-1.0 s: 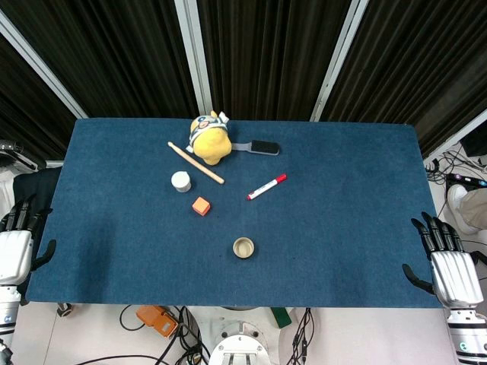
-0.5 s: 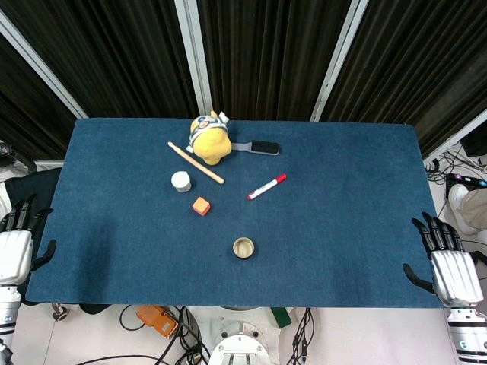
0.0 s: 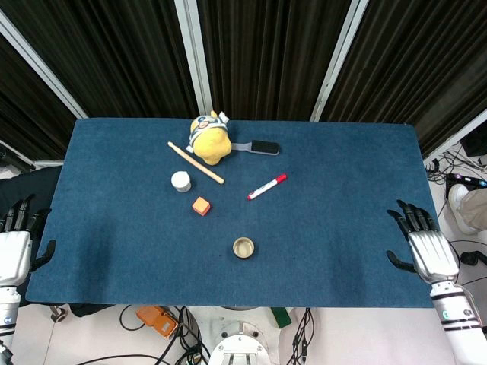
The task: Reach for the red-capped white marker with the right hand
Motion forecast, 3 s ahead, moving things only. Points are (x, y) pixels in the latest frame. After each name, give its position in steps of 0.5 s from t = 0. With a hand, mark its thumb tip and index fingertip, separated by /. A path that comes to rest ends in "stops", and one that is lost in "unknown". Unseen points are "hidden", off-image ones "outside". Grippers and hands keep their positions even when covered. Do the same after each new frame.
red-capped white marker: (267, 186) (267, 186) (267, 186) (267, 187) (268, 189) (271, 187) (275, 176)
right robot hand: (388, 252)/(387, 211) (327, 205)/(317, 178) (279, 196)/(271, 176) (270, 197)/(263, 182) (266, 196)/(262, 186) (266, 192)/(264, 182) (269, 181)/(268, 172)

